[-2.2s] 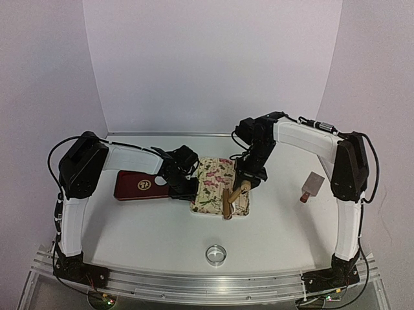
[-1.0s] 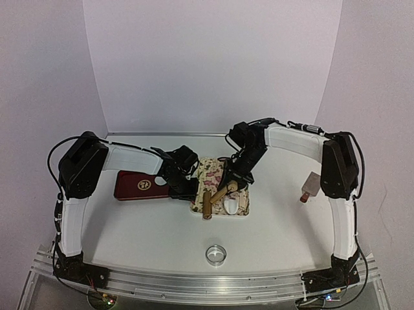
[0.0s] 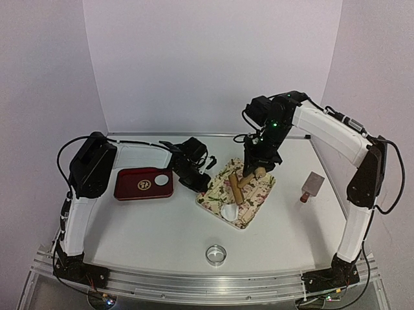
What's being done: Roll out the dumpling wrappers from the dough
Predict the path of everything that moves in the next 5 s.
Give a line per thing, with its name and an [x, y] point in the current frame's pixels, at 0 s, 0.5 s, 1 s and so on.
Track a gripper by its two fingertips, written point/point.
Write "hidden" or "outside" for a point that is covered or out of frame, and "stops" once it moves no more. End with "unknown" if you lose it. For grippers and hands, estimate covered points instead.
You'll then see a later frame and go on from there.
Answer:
wooden dough roller: [245, 184] [248, 182] [250, 181] [251, 183] [251, 194] [235, 191] [233, 194] [230, 192] [230, 198] [231, 202] [230, 203]
floral tray: [236, 192] [239, 193] [239, 194] [243, 195] [249, 207] [250, 207] [246, 209] stops
white dough piece: [230, 212] [230, 212] [231, 212] [231, 213] [222, 214] [222, 214] [219, 214] stops
left gripper: [202, 192]/[206, 190] [203, 193]/[212, 189] [190, 206]/[204, 197] [204, 208]/[209, 204] [207, 197]/[212, 194] stops
right gripper: [245, 176]/[255, 179] [247, 176]/[257, 179] [249, 174]/[259, 177] [251, 176]/[261, 179] [252, 185]/[263, 189] [236, 181]/[246, 185] [232, 185]/[243, 188] [229, 184]/[239, 187] [229, 189]/[240, 192] [231, 194]/[241, 196] [230, 195]/[240, 198]

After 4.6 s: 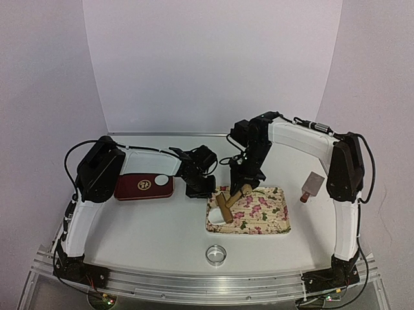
wooden dough roller: [231, 202] [229, 204] [228, 205] [233, 204] [242, 204] [238, 200] [228, 197] [220, 204] [220, 204] [224, 198] [231, 201]
right gripper: [231, 194]/[241, 197] [229, 195]/[239, 198] [228, 196]/[237, 199] [235, 196]/[244, 198] [243, 195]/[253, 197] [240, 191]/[250, 195] [230, 187]/[240, 192] [223, 195]/[233, 200] [223, 195]/[233, 199] [226, 189]/[236, 194] [232, 192]/[243, 196]

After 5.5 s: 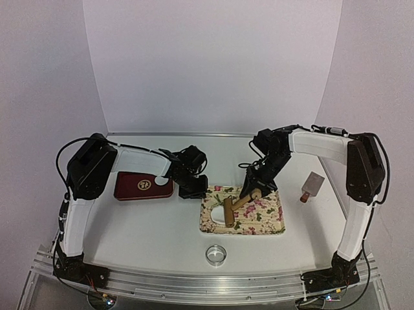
wooden dough roller: [238, 206] [237, 204] [234, 204] [231, 204] [229, 205] [226, 205] [224, 206] [225, 207] [229, 207] [233, 206] [241, 206]
right gripper: [240, 197]/[250, 201] [239, 194]/[248, 199] [236, 195]/[246, 199] [234, 196]/[243, 200] [231, 196]/[241, 200] [229, 197]/[238, 201] [226, 198]/[236, 202] [228, 198]/[238, 203] [232, 199]/[243, 203] [237, 198]/[247, 203] [245, 198]/[255, 202]

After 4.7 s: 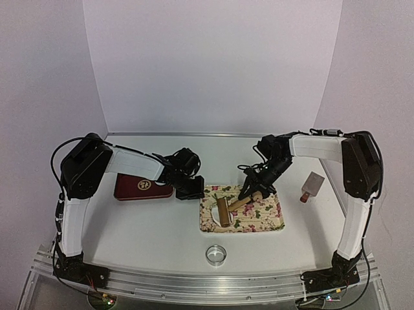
wooden dough roller: [235, 206] [246, 205] [254, 205] [265, 192] [238, 198] [230, 206] [229, 208] [232, 209] [236, 209] [239, 209] [243, 209]
right gripper: [239, 198]/[250, 203] [249, 198]/[259, 202] [257, 197]/[267, 201] [266, 184]/[276, 188] [240, 189]/[250, 193] [232, 198]/[243, 202] [231, 200]/[241, 204] [235, 201]/[246, 205] [240, 202]/[250, 206] [244, 202]/[254, 207] [248, 203]/[258, 208]

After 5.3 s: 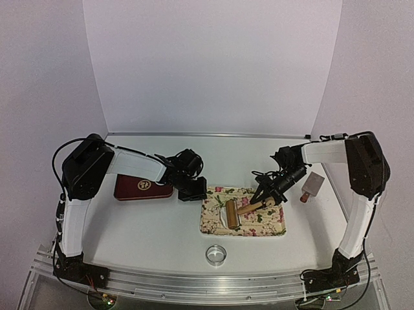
wooden dough roller: [245, 209] [247, 209] [249, 209] [253, 210] [257, 209] [260, 209] [271, 208] [278, 197] [267, 188] [255, 197] [253, 202]
white dough piece: [230, 217] [231, 217] [234, 216] [237, 216] [241, 215] [243, 215] [237, 215] [232, 216] [234, 218] [240, 221] [241, 221]
right gripper: [250, 203]/[261, 208] [252, 203]/[263, 208] [256, 203]/[266, 208] [260, 203]/[269, 208] [263, 203]/[273, 209] [265, 203]/[275, 209] [275, 200]/[285, 206] [281, 188]/[291, 193] [269, 179]/[279, 183] [255, 189]/[266, 191] [252, 195]/[262, 196]

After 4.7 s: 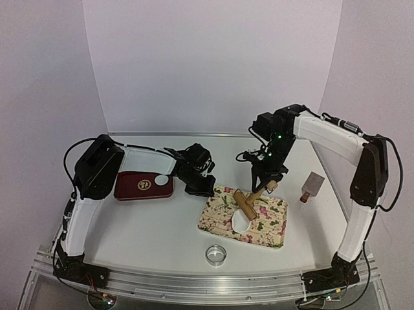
wooden dough roller: [254, 199] [252, 204] [249, 210] [243, 220] [243, 219] [250, 216] [261, 211] [267, 205] [267, 198] [268, 193] [263, 209]
right gripper: [254, 191]/[263, 193] [251, 197]/[261, 198] [248, 203]/[258, 204] [243, 211]/[252, 209] [243, 211]/[253, 209] [251, 207]/[261, 207] [264, 202]/[273, 203] [270, 196]/[279, 198] [270, 190]/[280, 192] [269, 184]/[280, 188] [265, 200]/[275, 202]

